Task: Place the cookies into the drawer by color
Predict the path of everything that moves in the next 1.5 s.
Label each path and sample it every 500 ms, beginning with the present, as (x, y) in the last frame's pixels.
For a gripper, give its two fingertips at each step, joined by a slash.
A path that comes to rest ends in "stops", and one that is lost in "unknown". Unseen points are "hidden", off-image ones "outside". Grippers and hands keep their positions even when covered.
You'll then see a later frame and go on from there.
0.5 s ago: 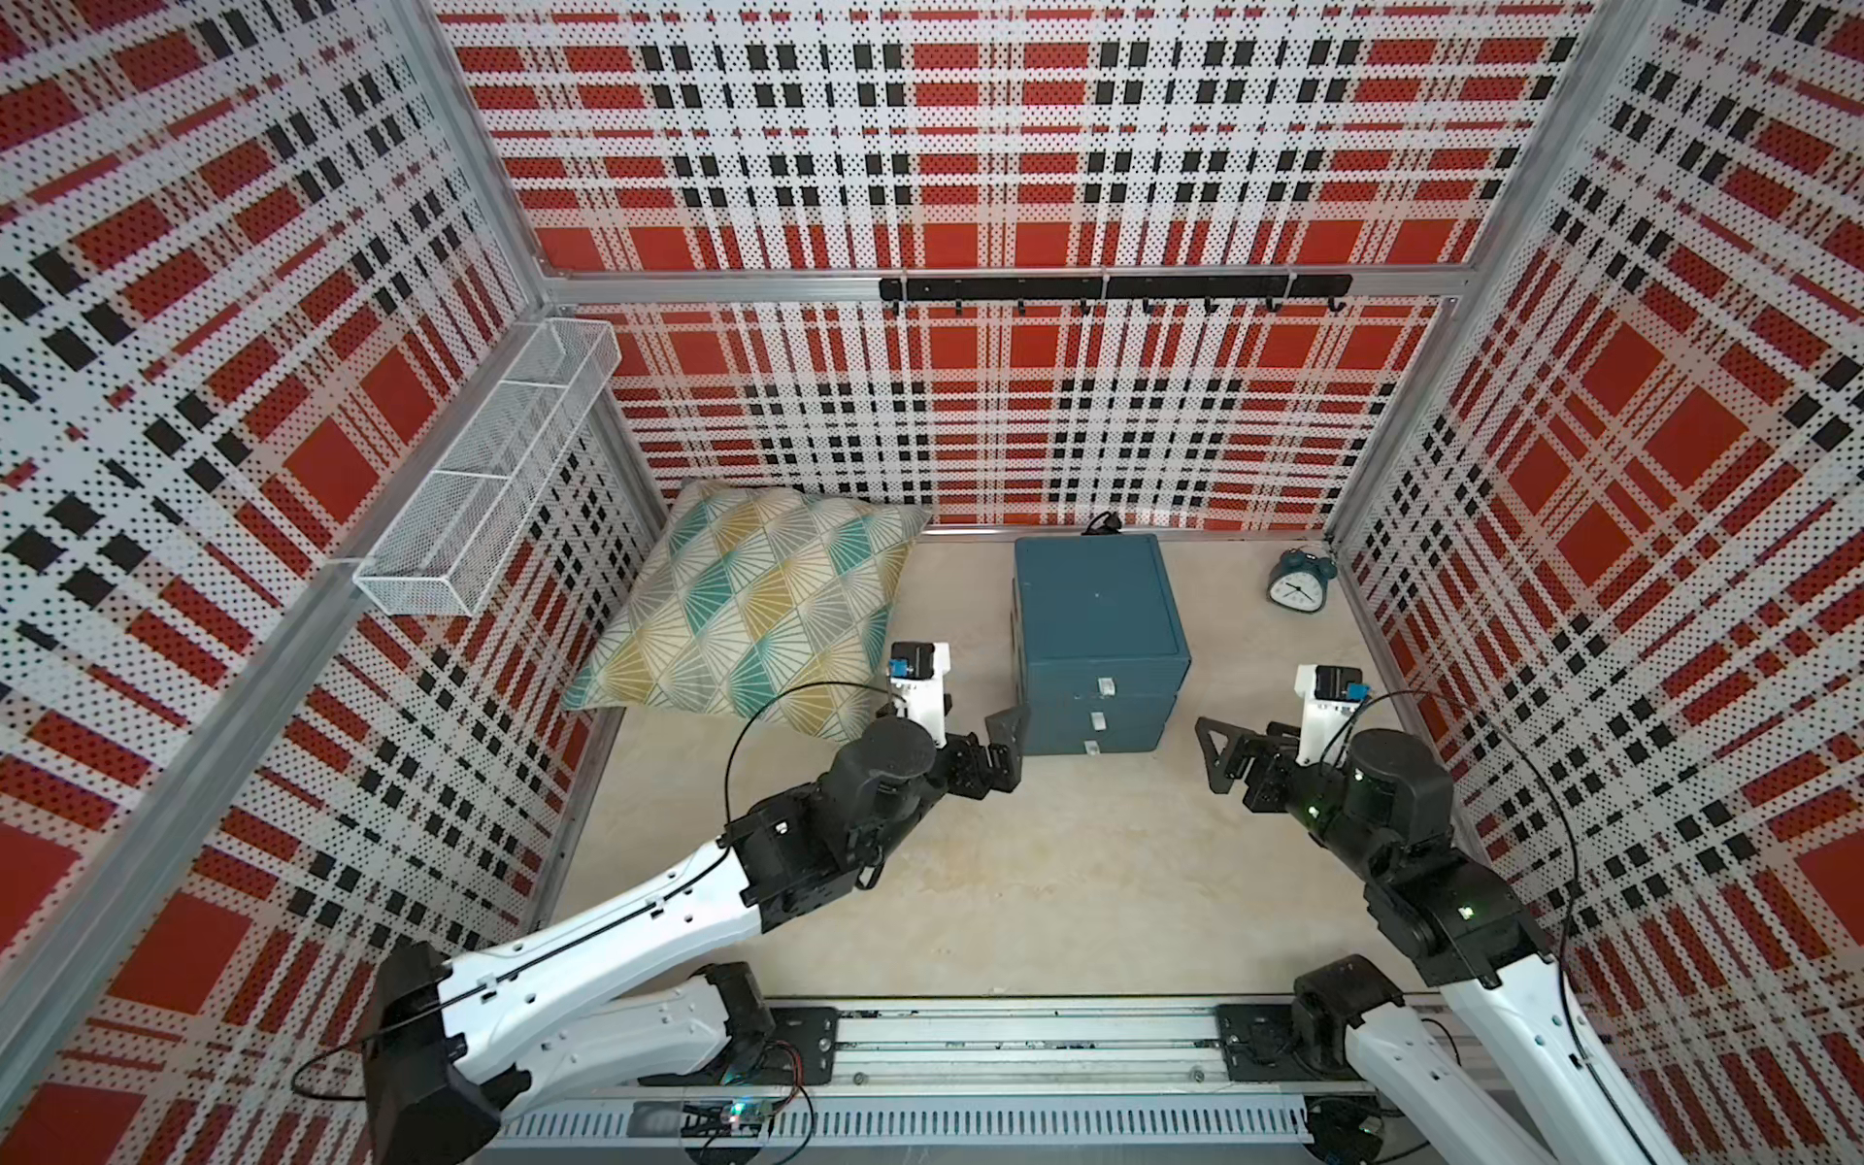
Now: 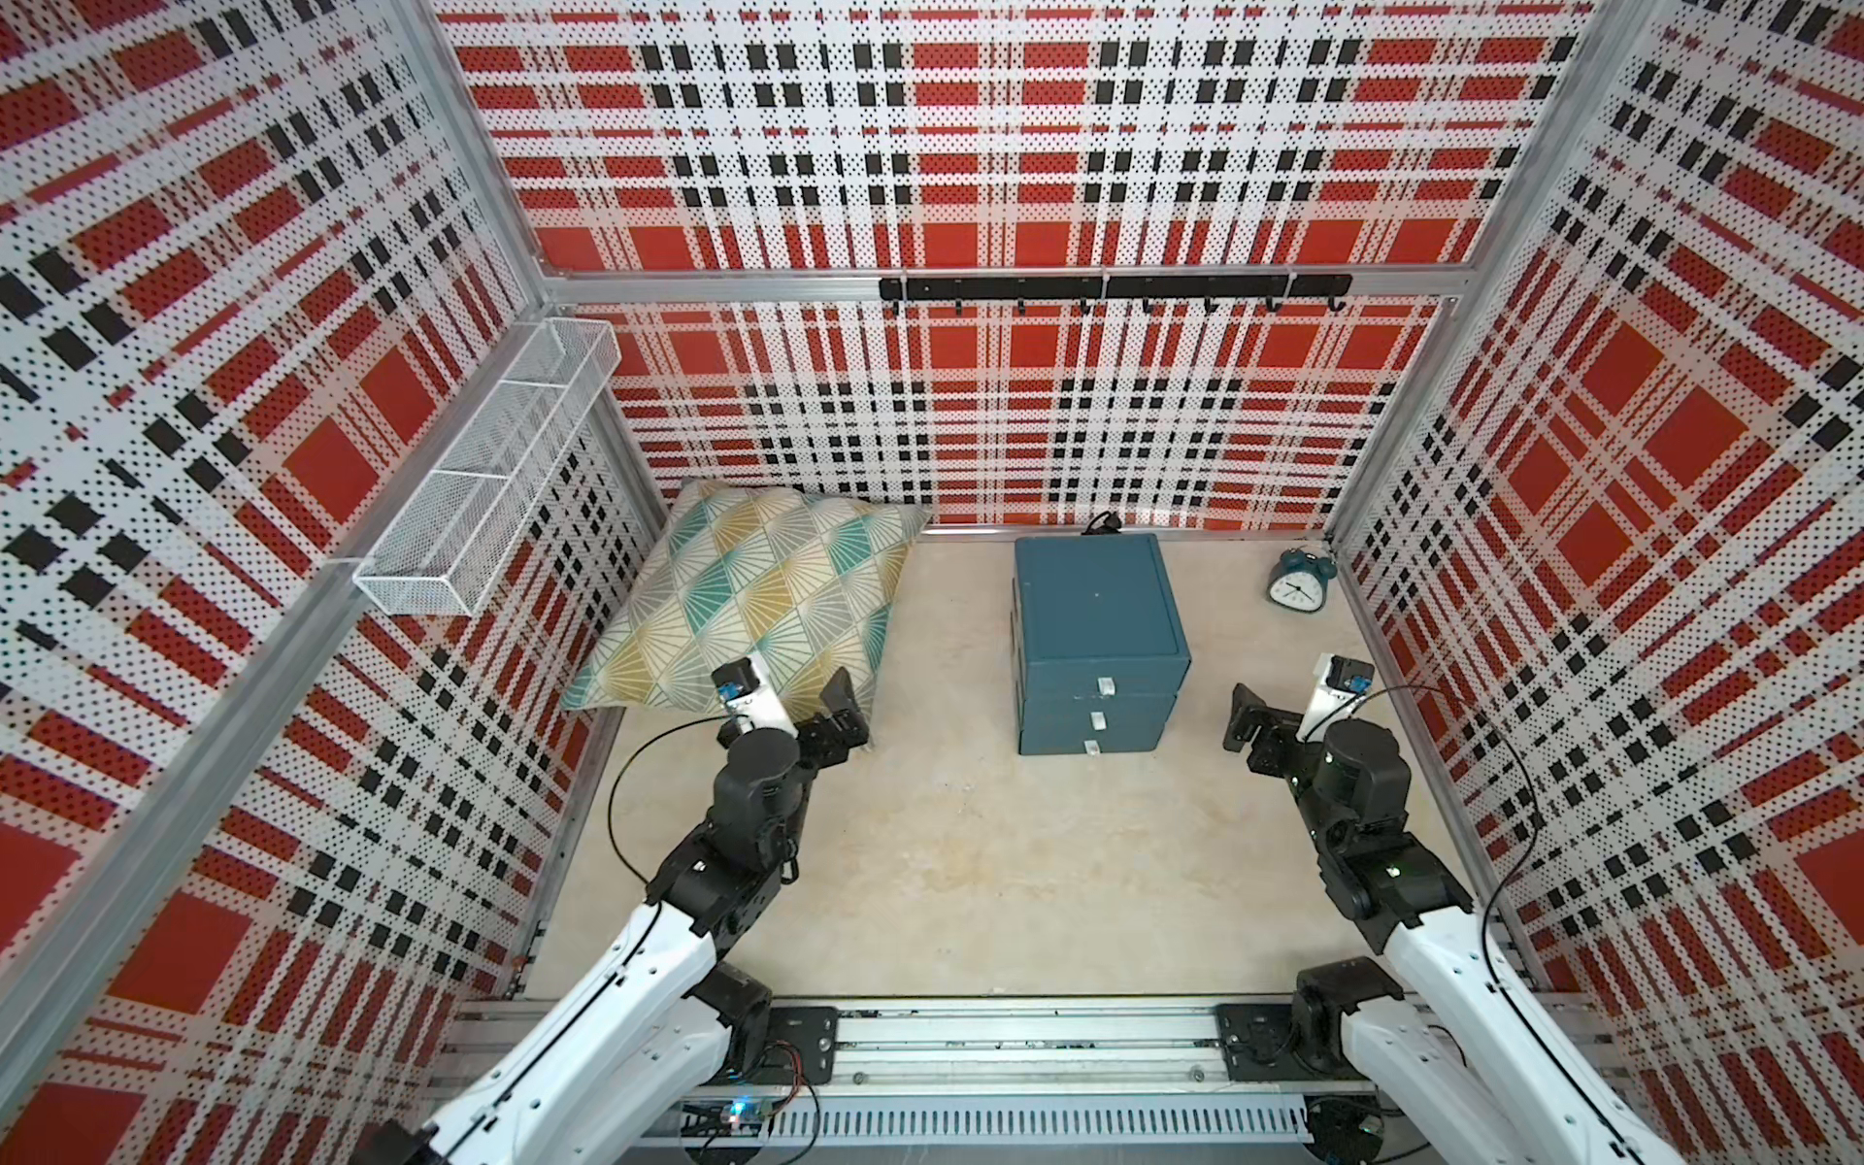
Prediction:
robot's left gripper: (776, 697)/(849, 674) (693, 736)/(765, 705) (704, 717)/(778, 700) (724, 689)/(797, 679)
robot's right gripper: (1239, 689)/(1318, 706) (1263, 699)/(1336, 724) (1259, 686)/(1332, 707) (1219, 673)/(1292, 678)

